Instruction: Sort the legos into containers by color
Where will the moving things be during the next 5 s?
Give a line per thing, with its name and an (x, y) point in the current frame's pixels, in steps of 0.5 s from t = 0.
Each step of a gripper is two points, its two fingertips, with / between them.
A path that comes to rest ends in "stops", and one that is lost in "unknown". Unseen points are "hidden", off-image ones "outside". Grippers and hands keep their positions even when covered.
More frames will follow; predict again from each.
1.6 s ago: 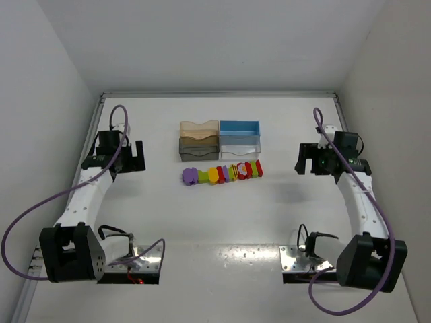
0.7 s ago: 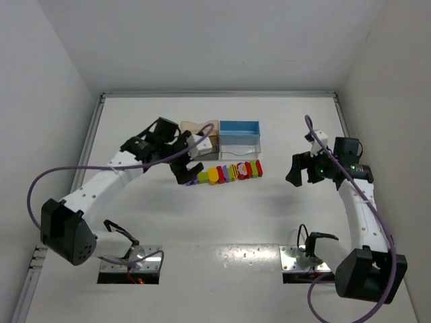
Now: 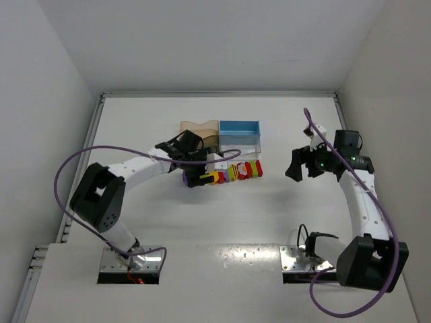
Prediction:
purple rounded lego: (188, 177) (187, 176) (187, 176) (181, 186) (185, 193) (190, 200) (193, 207) stops
wide lime green lego: (200, 176) hidden hidden hidden hidden hidden (201, 196) stops
yellow rounded lego: (213, 176) (213, 175) (213, 175) (207, 187) hidden hidden hidden hidden (228, 172) (232, 172) (241, 167)
red lego: (220, 175) (220, 175) (220, 174) (215, 187) (218, 183) (220, 179) (223, 176) (230, 173) (235, 170) (239, 171) (250, 166)
multicolored lego stack: (242, 171) (242, 171) (242, 171) (239, 186) (242, 192) (245, 199) (248, 205) stops
robot's left gripper: (203, 167)/(204, 184) (207, 166)/(207, 183) (206, 170)/(206, 182) (201, 188)/(200, 195) (205, 198)/(206, 205) (203, 191)/(205, 198) (207, 177)/(209, 186) (214, 175)/(217, 183) (219, 171)/(222, 180) (219, 171)/(221, 180) (207, 163)/(212, 168)
robot's right gripper: (286, 173)/(305, 165) (286, 173)/(305, 166) (287, 169)/(305, 162) (282, 169)/(297, 161) (278, 172)/(292, 162) (276, 174)/(288, 163) (256, 166)/(262, 162) (236, 172)/(240, 168) (229, 171)/(231, 169) (233, 172)/(235, 171) (246, 167)/(247, 165)

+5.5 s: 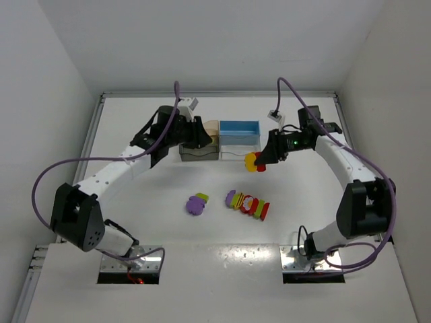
yellow rounded lego: (251, 162) (255, 156) (255, 155) (254, 155) (243, 159) (238, 157) (238, 156) (238, 156) (238, 156) (238, 155) (231, 150)
red lego: (260, 161) (265, 157) (265, 155) (263, 156) (252, 159) (247, 156) (246, 155) (246, 155) (247, 156) (247, 155) (248, 153)
robot's left gripper: (205, 139)/(211, 140) (191, 139)/(199, 139) (182, 145)/(195, 144) (208, 136)/(219, 139) (233, 153)/(235, 158) (238, 157)/(239, 160) (238, 157)/(239, 159) (238, 156)/(238, 159) (237, 156)/(238, 158) (238, 155)/(238, 157) (231, 154)/(232, 156)
robot's right gripper: (255, 162)/(257, 161) (259, 157)/(262, 156) (261, 155)/(264, 154) (257, 156)/(259, 155) (247, 159)/(247, 158) (242, 157)/(241, 156) (241, 156)/(241, 154) (245, 155)/(245, 153) (247, 155)/(247, 152) stops

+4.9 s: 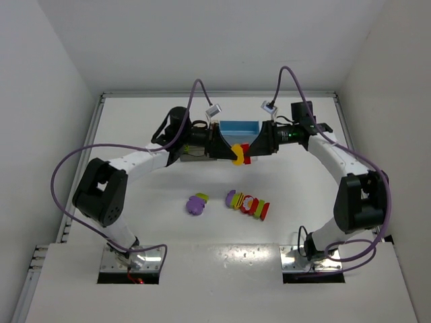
yellow rounded lego: (237, 154) (203, 132) hidden hidden (204, 133) stops
red lego: (246, 153) (257, 148) (260, 148) (260, 145) (258, 136) (247, 145) (250, 145) (244, 148) stops
robot's left gripper: (236, 154)/(236, 156) (196, 133)/(201, 135) (183, 124)/(190, 127) (180, 122)/(192, 126) (185, 108)/(198, 112) (181, 113)/(193, 117) (180, 119)/(192, 124) (178, 127)/(191, 133) (188, 155)/(203, 166) (181, 192)/(197, 197) (182, 204)/(201, 209)
robot's right gripper: (245, 154)/(245, 152) (258, 148)/(259, 147) (259, 148)/(260, 147) (259, 149)/(260, 147) (255, 136)/(258, 133) (246, 148)/(249, 143) (249, 147)/(252, 141) (245, 149)/(251, 138) (250, 137)/(259, 125) (261, 154)/(271, 142) (266, 155)/(277, 144)

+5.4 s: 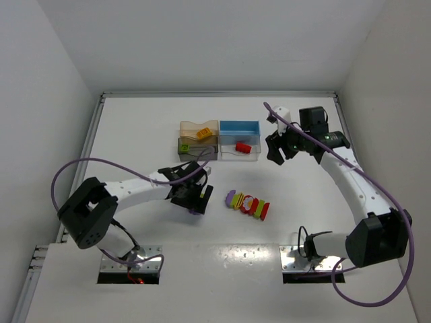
purple rounded lego: (195, 208) (195, 206) hidden (207, 180) (208, 180) (210, 178) (211, 175) (210, 176) hidden (212, 177) (210, 177)
wide lime green lego: (202, 197) hidden hidden (217, 174) (218, 175) (220, 173) stops
robot's left gripper: (186, 206)/(204, 213) (188, 202)/(205, 209) (194, 195)/(207, 203) (204, 173)/(215, 186) (205, 176)/(216, 189) (208, 172)/(219, 185) (208, 170)/(219, 183) stops
robot's right gripper: (268, 156)/(279, 145) (268, 156)/(279, 145) (266, 159)/(276, 148) (242, 165)/(246, 161) (224, 161)/(229, 158) (219, 168)/(225, 165) (220, 164)/(225, 162) (219, 161)/(220, 162) (217, 168)/(221, 167) stops

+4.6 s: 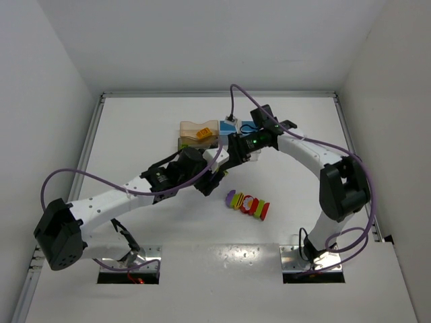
purple rounded lego: (212, 177) (209, 177) (194, 164) (178, 152) (174, 149) (184, 169) (193, 172) (195, 172) hidden hidden hidden
purple curved lego: hidden hidden hidden (178, 147) (180, 149) (189, 168) (199, 170) (201, 162) (201, 147) (215, 129) (220, 118)
wide lime green lego: (222, 172) (222, 171) (217, 159) (211, 147) (205, 149) (205, 149) hidden hidden hidden (205, 149) (205, 149)
robot's left gripper: (208, 170)/(219, 183) (205, 169)/(216, 182) (173, 161)/(187, 170) (165, 148)/(180, 153) (167, 151)/(181, 157) (180, 169)/(190, 179) (190, 165)/(200, 178) (191, 163)/(202, 176) (191, 160)/(202, 173) (181, 170)/(193, 180) (171, 145)/(185, 149)
robot's right gripper: (220, 169)/(222, 168) (222, 167)/(223, 166) (215, 139)/(217, 137) (207, 146)/(210, 142) (206, 146)/(215, 136) (203, 142)/(210, 139) (195, 161)/(199, 162) (197, 170)/(200, 169) (200, 163)/(202, 162) (217, 137)/(220, 135) (226, 121)/(230, 118)

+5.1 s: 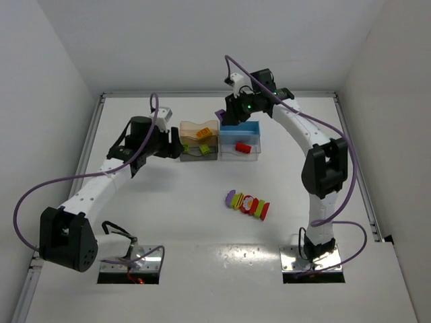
purple rounded lego: hidden hidden hidden hidden hidden hidden hidden hidden (234, 129) (226, 130) (225, 130)
purple curved lego: (221, 116) (225, 115) (236, 117) (238, 120) (242, 131) (242, 131) stops
robot's left gripper: (169, 145)/(184, 148) (173, 142)/(187, 144) (176, 134)/(190, 137) (177, 133)/(191, 135) (181, 126)/(195, 128) (215, 118)/(228, 121) (226, 119)/(240, 122) (227, 118)/(244, 123) (222, 94)/(238, 99) (214, 177)/(214, 201) (224, 190)/(214, 212)
robot's right gripper: (224, 122)/(228, 119) (228, 122)/(232, 118) (239, 124)/(243, 121) (242, 126)/(246, 122) (241, 130)/(251, 120) (258, 110)/(273, 101) (275, 119)/(291, 112) (276, 119)/(292, 112) (274, 122)/(290, 115) (275, 140)/(290, 133) (284, 145)/(299, 138)

